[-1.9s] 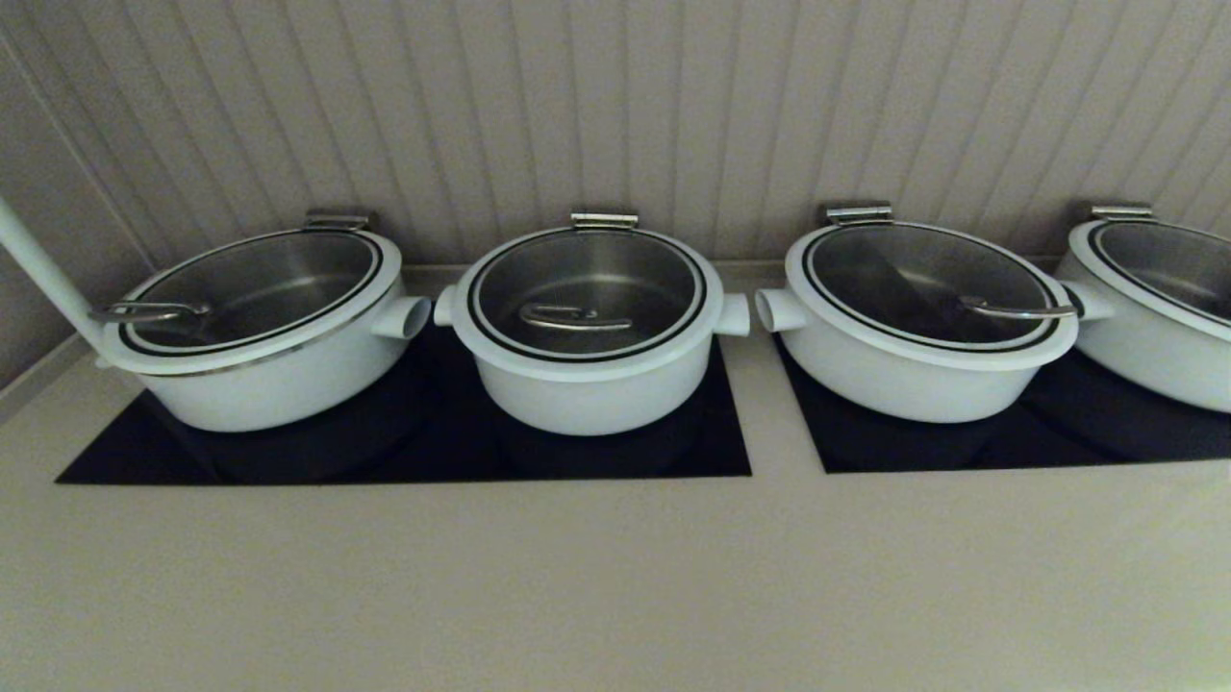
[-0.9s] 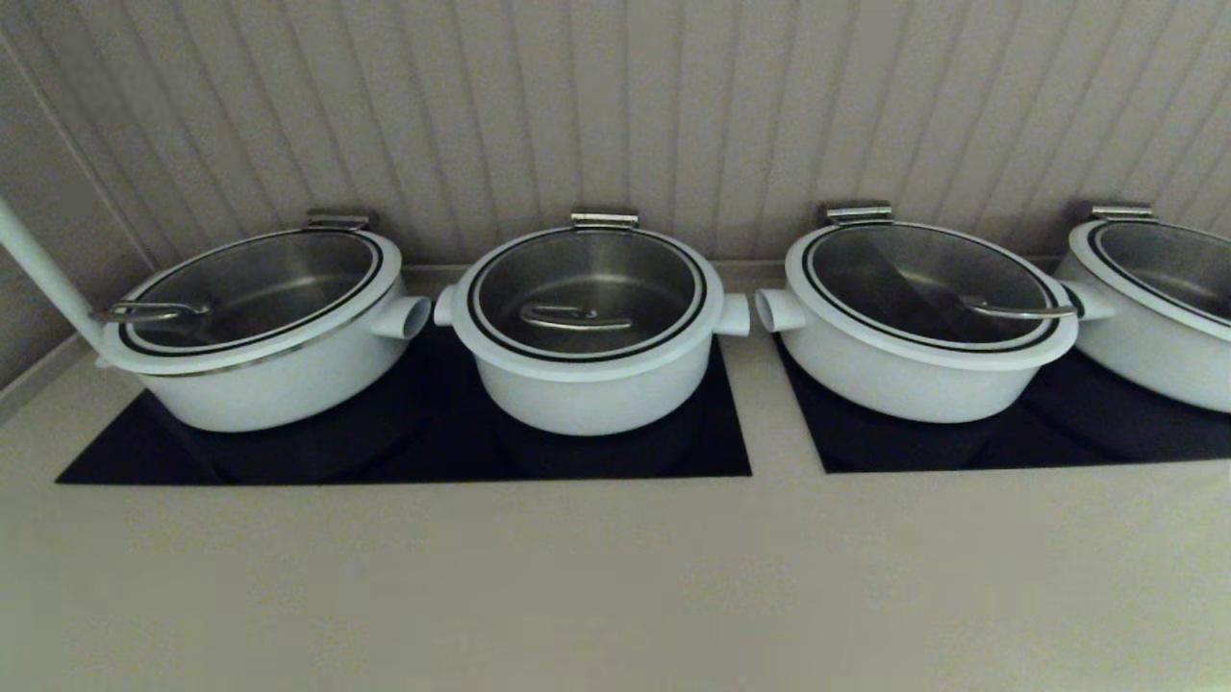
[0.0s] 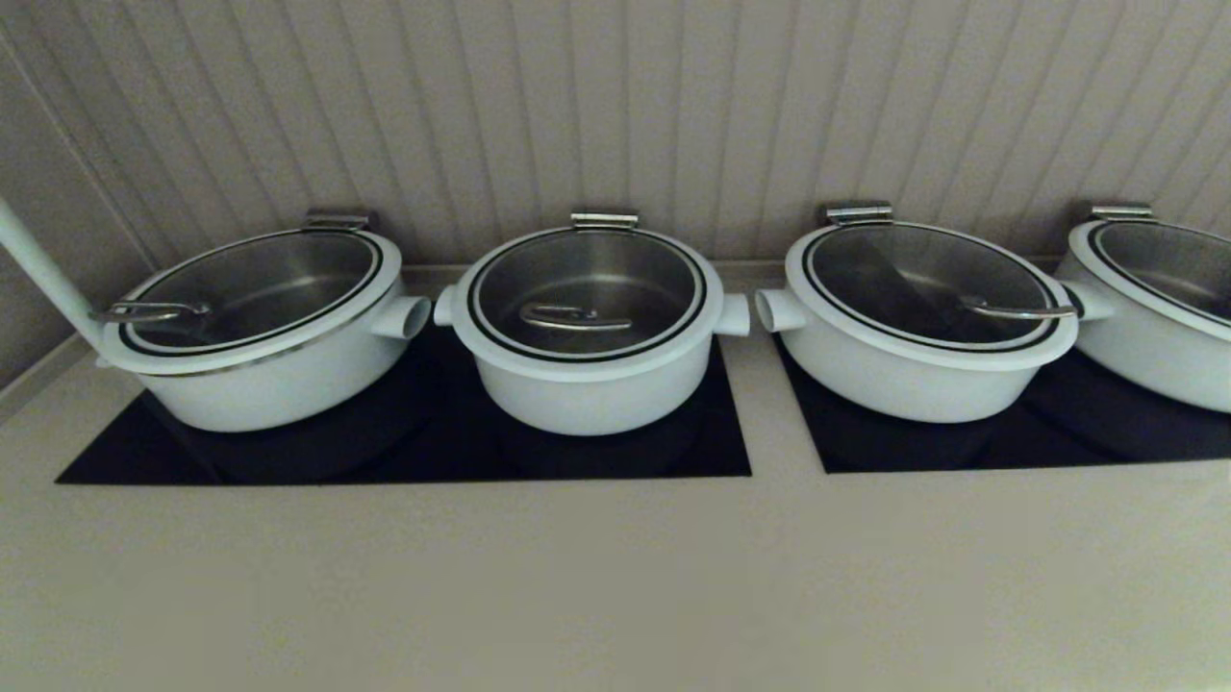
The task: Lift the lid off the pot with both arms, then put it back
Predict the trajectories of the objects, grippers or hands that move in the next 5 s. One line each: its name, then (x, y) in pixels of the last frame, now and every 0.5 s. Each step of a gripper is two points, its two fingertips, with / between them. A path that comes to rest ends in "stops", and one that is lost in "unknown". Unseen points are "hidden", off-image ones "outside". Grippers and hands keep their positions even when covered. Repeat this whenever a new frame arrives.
robot's left gripper: outside outside outside outside outside (84, 475)/(88, 480) (311, 406)/(313, 410) (430, 402)/(431, 405) (519, 370)/(521, 373) (577, 382)/(579, 385) (584, 377)/(586, 379)

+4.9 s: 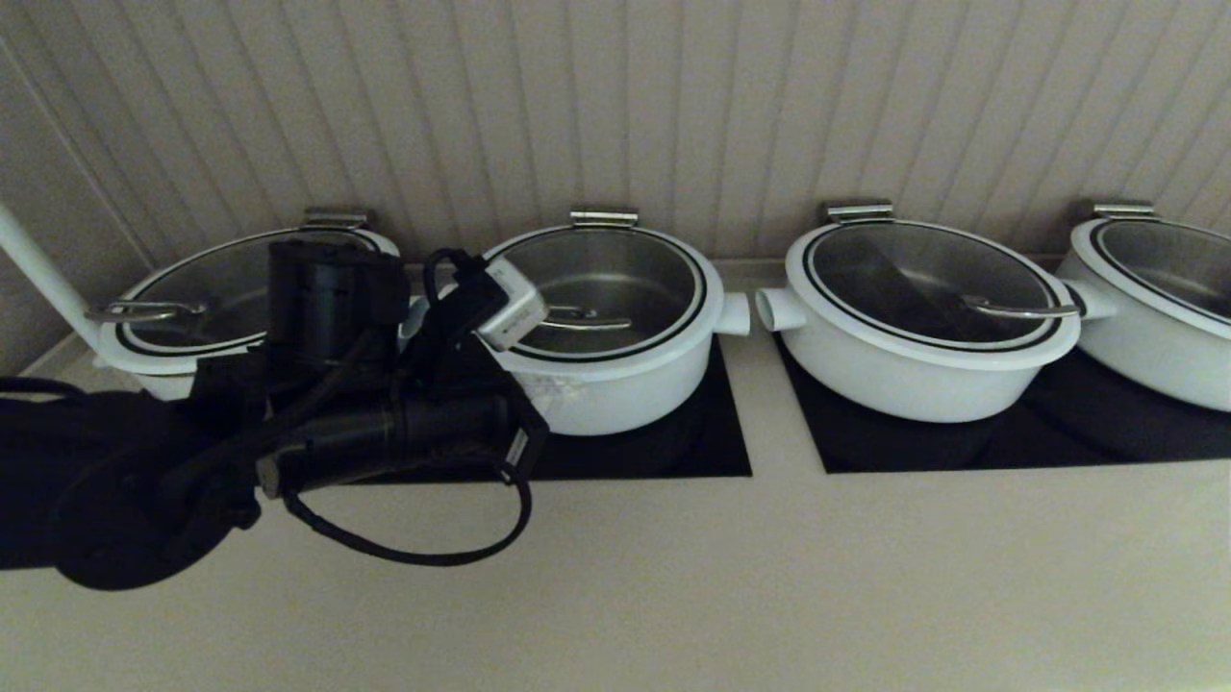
glass pot lid with white rim and metal handle: (587, 300) (587, 300) (587, 300) (587, 299) (587, 291) (587, 278) (585, 263) (585, 253) stops
robot's left gripper: (584, 385)/(587, 388) (589, 349)/(591, 351) (591, 355)/(593, 357) (591, 335)/(593, 337) (583, 317)/(586, 319) (587, 286)/(589, 288) (590, 241)/(593, 243) (586, 220)/(588, 221) stops

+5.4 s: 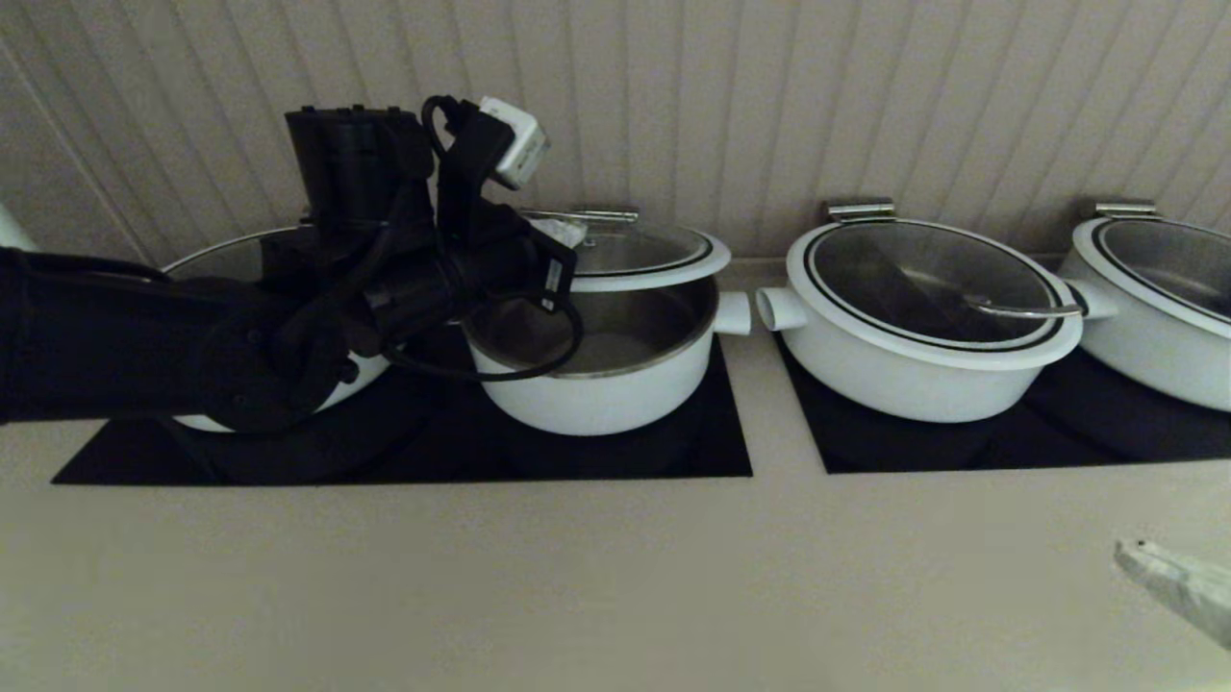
robot's left gripper: (582, 222)/(585, 223) (582, 224)/(585, 225) (581, 222)/(584, 224) (582, 224)/(584, 226) (581, 224)/(584, 225) (581, 219)/(583, 221) (578, 213)/(581, 215) (568, 232)/(571, 234) (553, 242)/(556, 243) (529, 276)/(532, 278) (498, 331)/(501, 333)
robot's right gripper: (1105, 536)/(1108, 533) (920, 491)/(922, 488) (766, 371)/(767, 368) (717, 361)/(718, 358) (697, 316)/(699, 314) (687, 293)/(689, 291) (680, 272)/(682, 270) (675, 266)/(677, 265) (676, 263)/(678, 262) (678, 262)/(680, 260) (678, 252)/(680, 251)

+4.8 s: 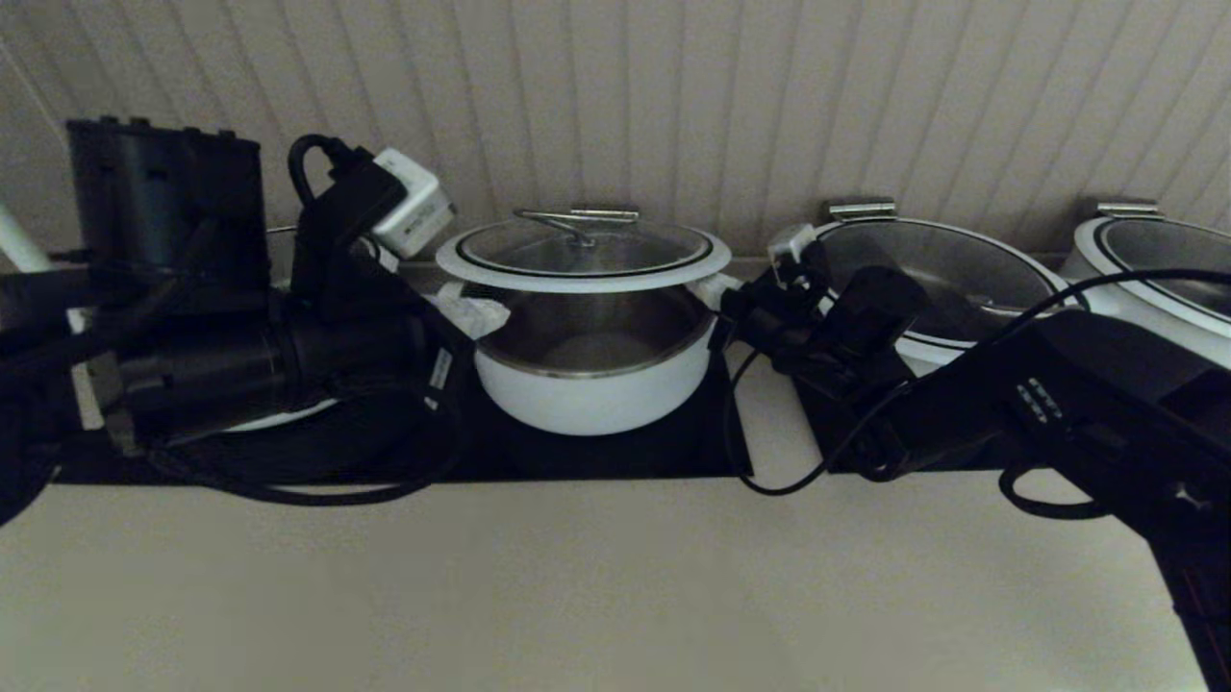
robot's left gripper: (507, 308)/(510, 310) (493, 336)/(496, 338) (500, 303)/(503, 304) (503, 316)/(506, 317) (518, 288)/(521, 289) (560, 293)/(564, 294) (572, 284)/(576, 285) (575, 291)/(578, 292) (563, 281)/(567, 282) (560, 259)/(563, 260) (559, 263)/(562, 263)
robot's right gripper: (678, 258)/(680, 257) (679, 251)/(680, 249) (678, 250)/(680, 249) (679, 248)/(680, 246) (678, 246)/(680, 245) (678, 247)/(680, 245) (677, 247)/(679, 245) (678, 239)/(680, 237) (672, 234)/(674, 232) (674, 242)/(676, 241) (682, 255)/(684, 253)

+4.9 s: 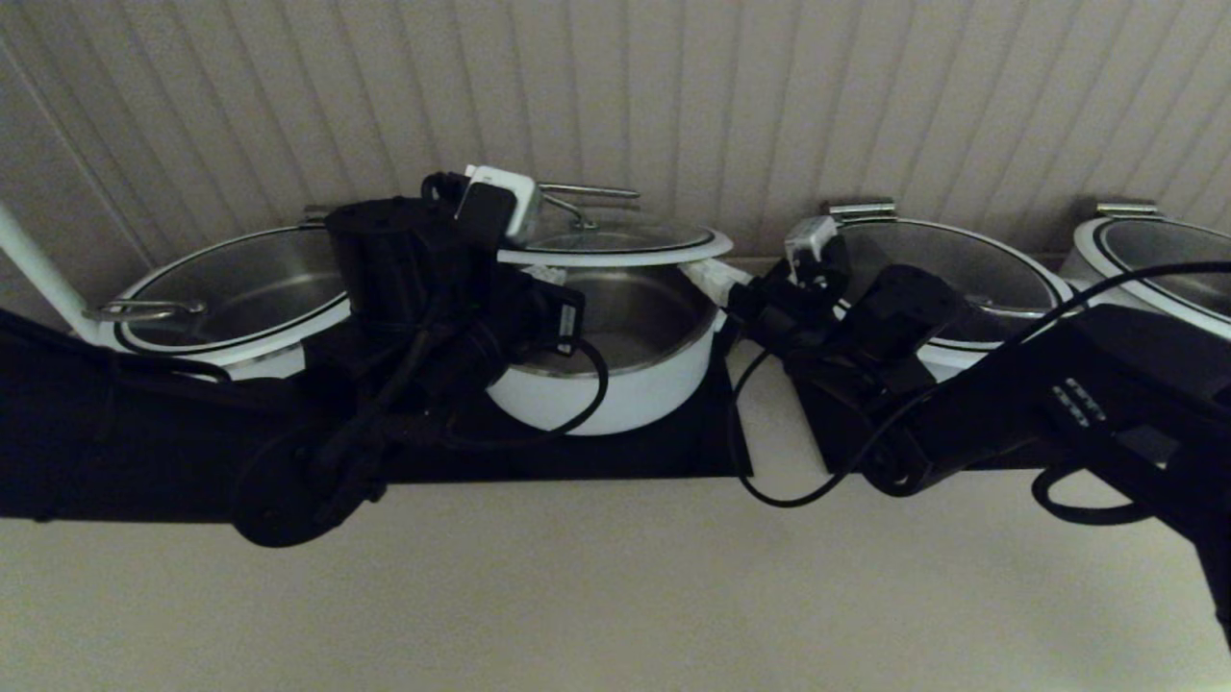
glass pot lid with white rim and metal handle: (585, 236) (585, 232) (585, 231) (585, 233) (585, 232) (585, 229) (585, 227) (585, 227) (585, 219) (585, 211) (585, 202)
robot's left gripper: (559, 263)/(563, 264) (555, 255)/(558, 256) (552, 254)/(555, 255) (552, 254)/(555, 255) (552, 255)/(556, 255) (553, 249)/(556, 250) (556, 248)/(559, 249) (556, 246)/(560, 247) (556, 246)/(559, 246) (558, 234)/(561, 235) (557, 198)/(560, 199)
robot's right gripper: (679, 251)/(681, 250) (694, 285)/(697, 284) (729, 325)/(731, 323) (830, 332)/(833, 331) (1003, 393)/(1006, 392) (1131, 409)/(1135, 408) (1191, 452)/(1196, 451) outside outside outside outside

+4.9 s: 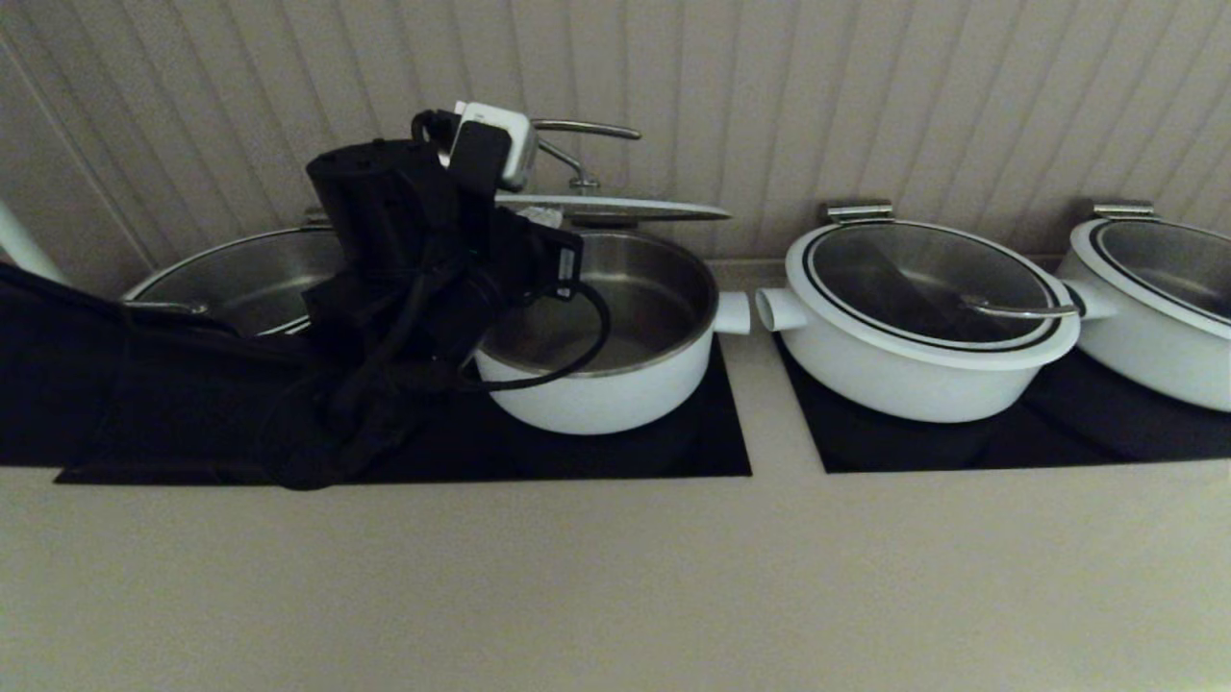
glass pot lid with white rim and metal handle: (585, 204) (586, 192) (587, 181) (587, 167) (587, 153) (589, 138) (590, 128) (591, 121) (591, 121) (590, 125) (589, 139)
robot's left gripper: (557, 204)/(560, 205) (553, 175)/(556, 176) (548, 159)/(551, 160) (541, 137)/(545, 137) (539, 102)/(542, 102) (537, 70)/(541, 70) (531, 33)/(535, 34) (533, 32)/(537, 32) (535, 35)/(538, 35) (531, 33)/(535, 33) (515, 30)/(519, 31)

